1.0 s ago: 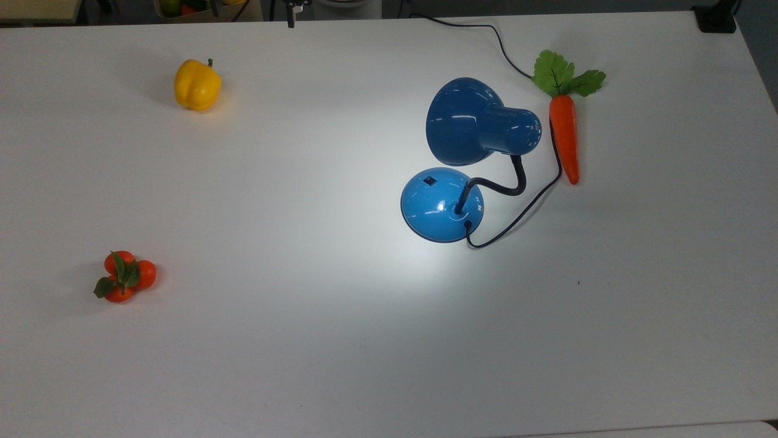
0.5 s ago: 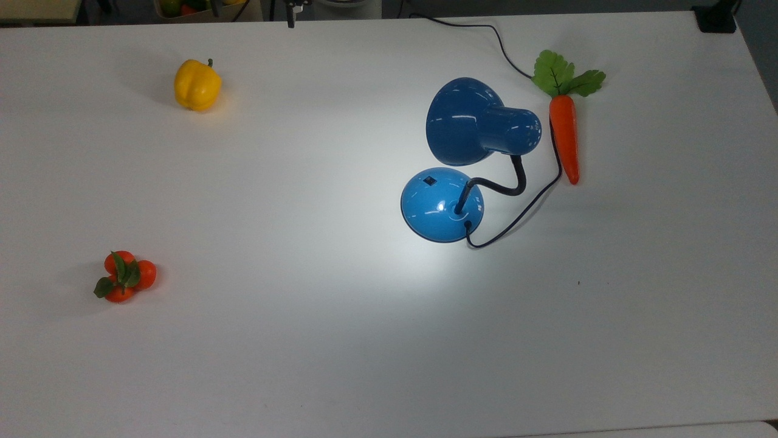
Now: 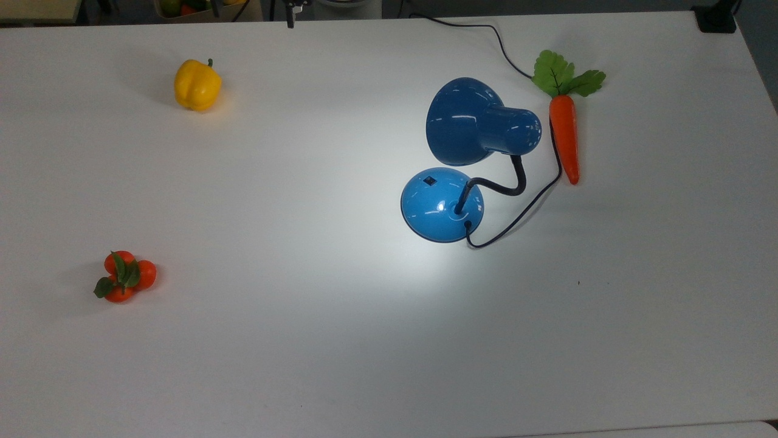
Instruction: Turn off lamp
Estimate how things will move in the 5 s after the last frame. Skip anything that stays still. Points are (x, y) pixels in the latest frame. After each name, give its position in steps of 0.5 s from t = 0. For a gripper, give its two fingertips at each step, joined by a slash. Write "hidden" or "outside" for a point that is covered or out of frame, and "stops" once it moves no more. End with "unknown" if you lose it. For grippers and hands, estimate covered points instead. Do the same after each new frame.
robot gripper: (289, 27)/(293, 27) (256, 30)/(262, 30) (259, 35)/(266, 35) (308, 78)/(315, 78) (356, 118)/(362, 118) (384, 146)/(390, 146) (400, 163)/(405, 163) (412, 174)/(416, 174) (421, 178)/(426, 178) stops

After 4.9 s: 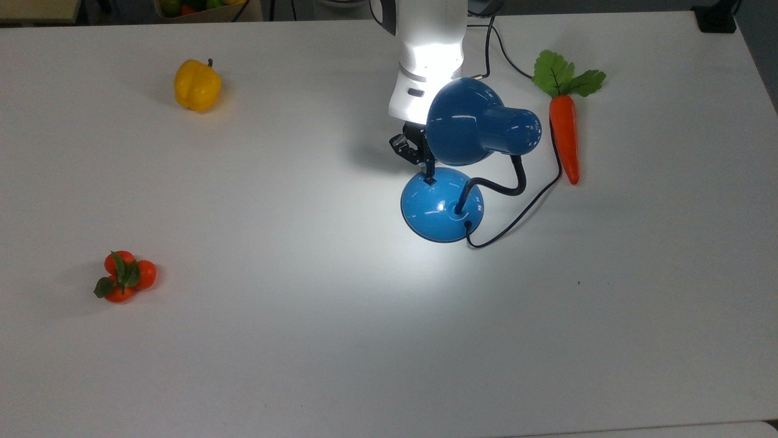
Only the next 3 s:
robot gripper: (427, 179)/(432, 179) (427, 181)/(432, 181) (419, 175)/(424, 175) (398, 147)/(403, 147) (360, 117)/(366, 117) (313, 79)/(320, 79) (270, 45)/(278, 45)

